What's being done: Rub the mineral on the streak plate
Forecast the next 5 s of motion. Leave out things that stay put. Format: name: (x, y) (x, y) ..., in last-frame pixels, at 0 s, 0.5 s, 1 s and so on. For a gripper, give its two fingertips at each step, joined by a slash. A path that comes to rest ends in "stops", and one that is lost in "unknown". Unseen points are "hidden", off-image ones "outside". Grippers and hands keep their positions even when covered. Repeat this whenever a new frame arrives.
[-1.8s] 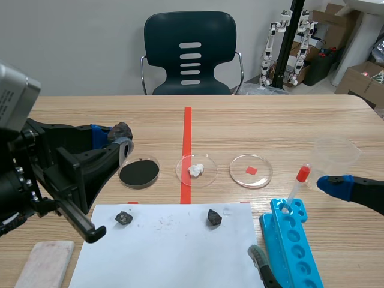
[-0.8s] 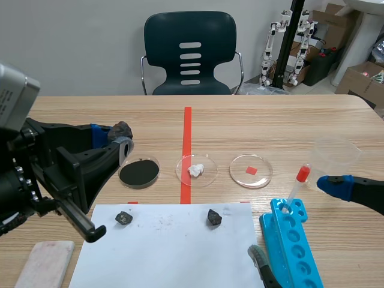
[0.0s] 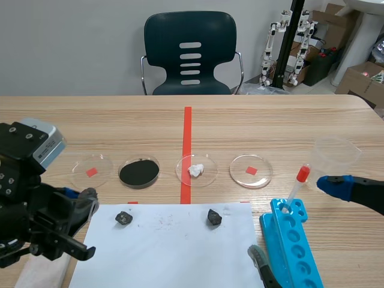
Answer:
robot's left gripper: (80, 198)/(89, 201) (34, 250)/(44, 250) (34, 245)/(44, 244) (32, 246)/(41, 244) (36, 253)/(45, 251) (36, 256)/(46, 254) (73, 252)/(81, 251) (60, 255)/(69, 254) (55, 256)/(64, 255) (52, 257)/(62, 255) (6, 246)/(17, 245)

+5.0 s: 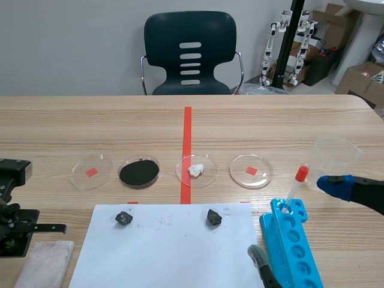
robot's left gripper: (6, 246)/(17, 245) (41, 248)/(50, 246) (41, 253)/(50, 251) (43, 254)/(52, 252) (43, 251)/(52, 250) (27, 251)/(36, 250) (56, 249)/(64, 248) (30, 253)/(39, 252) (34, 233)/(43, 233) (71, 165)/(79, 166) (99, 164)/(107, 167)

